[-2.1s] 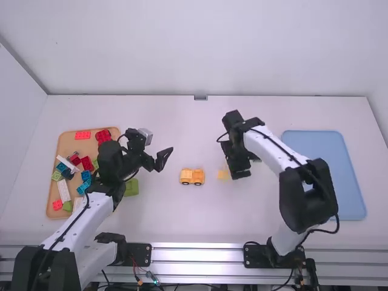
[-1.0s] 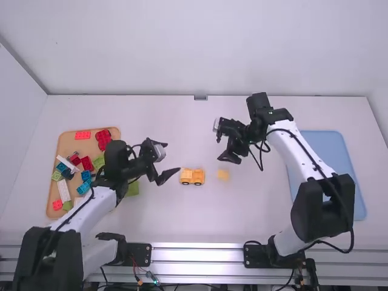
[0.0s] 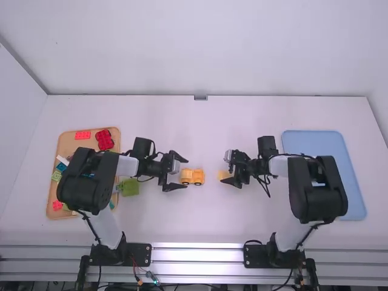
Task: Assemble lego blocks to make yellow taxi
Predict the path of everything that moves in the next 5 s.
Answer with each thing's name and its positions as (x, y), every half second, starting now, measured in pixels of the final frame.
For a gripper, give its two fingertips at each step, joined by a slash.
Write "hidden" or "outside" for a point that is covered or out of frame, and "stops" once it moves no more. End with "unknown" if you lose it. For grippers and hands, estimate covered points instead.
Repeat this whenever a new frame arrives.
small yellow lego brick: (223, 175) (221, 176) (213, 174) (205, 173) (198, 173) (196, 170) (196, 175) (197, 173) stops
robot's left gripper: (188, 162)/(187, 186) (188, 162)/(188, 185) (193, 166)/(192, 189) (195, 167)/(194, 187) (186, 166)/(188, 187) (185, 173)/(187, 185) (191, 174)/(192, 186) (192, 172)/(192, 184) (195, 168)/(195, 180) stops
robot's right gripper: (220, 180)/(223, 159) (221, 179)/(221, 171) (219, 177)/(219, 172) (203, 177)/(202, 172) (197, 176)/(197, 170) (195, 173)/(195, 167) (197, 177)/(197, 172) (197, 176)/(197, 170) (200, 174)/(200, 168) (200, 176)/(201, 170) (198, 177)/(199, 165)

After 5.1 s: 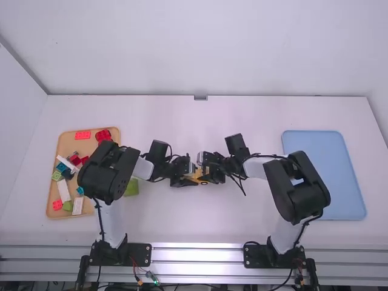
robot's left gripper: (197, 170)/(197, 182) (197, 168)/(198, 180) (196, 166)/(197, 178) (197, 167)/(198, 179) (196, 165)/(197, 187) (175, 152)/(182, 173) (115, 147)/(139, 145) (96, 166)/(117, 155) (106, 167)/(116, 163) (102, 168)/(112, 163) (105, 168)/(112, 165)
robot's right gripper: (198, 178)/(198, 165) (201, 170)/(201, 170) (200, 172)/(200, 172) (202, 173)/(204, 161) (209, 163)/(219, 143) (205, 164)/(215, 143) (211, 143)/(227, 126) (210, 142)/(225, 126) (206, 144)/(221, 127) stops

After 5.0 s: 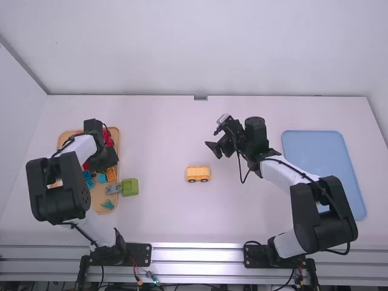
orange curved lego brick: (111, 173) (112, 174) (111, 178) (111, 179) (112, 178) hidden hidden (160, 136) (186, 136) (196, 136) (196, 138)
small teal lego brick: (102, 178) (102, 181) (101, 187) (99, 190) (99, 190) (99, 190) (99, 190) (99, 190) hidden hidden hidden
robot's left gripper: (105, 168)/(112, 165) (104, 176)/(112, 172) (105, 182)/(114, 177) (105, 185)/(116, 179) (109, 183)/(114, 180) (107, 179)/(112, 176) (110, 161)/(115, 158) (162, 138)/(166, 141) (195, 135)/(196, 141) (199, 139)/(199, 144) (199, 141)/(200, 146)
robot's right gripper: (206, 142)/(221, 125) (206, 142)/(221, 125) (205, 142)/(220, 125) (203, 143)/(218, 125) (201, 144)/(216, 126) (201, 145)/(215, 127) (196, 142)/(209, 123) (195, 139)/(204, 121) (200, 145)/(202, 125) (197, 145)/(197, 131) (197, 145)/(196, 133)

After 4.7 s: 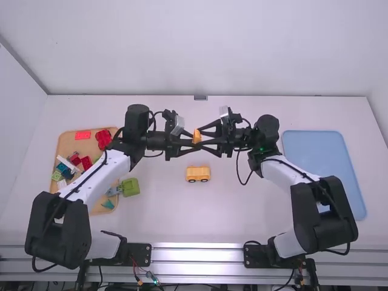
orange curved lego brick: (196, 137) (196, 138) (207, 133) (207, 133) (192, 141) hidden (173, 172) stops
robot's left gripper: (199, 140)/(200, 145) (200, 141)/(200, 147) (198, 132)/(201, 155) (172, 129)/(189, 144) (135, 126)/(159, 134) (90, 147)/(117, 141) (92, 149)/(118, 142) (105, 143)/(130, 142) (137, 141)/(154, 155) (159, 155)/(166, 177) (168, 162)/(170, 184)
robot's right gripper: (197, 145)/(197, 132) (195, 145)/(195, 135) (196, 141)/(196, 136) (215, 138)/(219, 136) (188, 142)/(192, 137) (166, 168)/(167, 162) (169, 176)/(169, 170) (164, 179)/(166, 157) (179, 152)/(187, 129) (206, 169)/(214, 147) (214, 179)/(218, 155)

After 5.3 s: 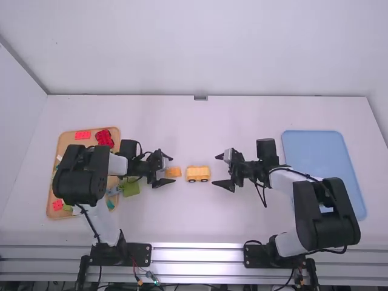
orange curved lego brick: (173, 173) (173, 173) (174, 173) (174, 173) (174, 174) (176, 172) (181, 167) (187, 169) (191, 169) (192, 171) (193, 173)
robot's left gripper: (173, 160)/(175, 180) (172, 165)/(174, 179) (172, 168)/(174, 177) (173, 170)/(174, 176) (172, 170)/(173, 175) (173, 167)/(174, 173) (180, 165)/(181, 171) (185, 165)/(185, 171) (191, 167)/(191, 173) stops
robot's right gripper: (212, 182)/(215, 158) (212, 181)/(215, 157) (212, 181)/(214, 157) (212, 181)/(214, 157) (205, 183)/(208, 159) (199, 184)/(201, 161) (200, 180)/(200, 162) (199, 179)/(199, 166) (199, 180)/(199, 167) (196, 182)/(196, 169) (197, 182)/(196, 169)

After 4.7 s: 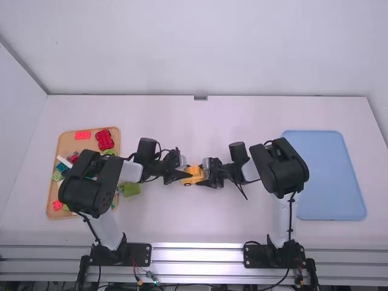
robot's left gripper: (191, 168)/(191, 174) (191, 171)/(192, 176) (194, 170)/(194, 175) (194, 170)/(195, 175) (195, 169)/(196, 175) (197, 169)/(197, 175) (197, 169)/(197, 175) (197, 169)/(197, 174) (197, 169)/(197, 174) (199, 170)/(199, 178) (197, 170)/(197, 179)

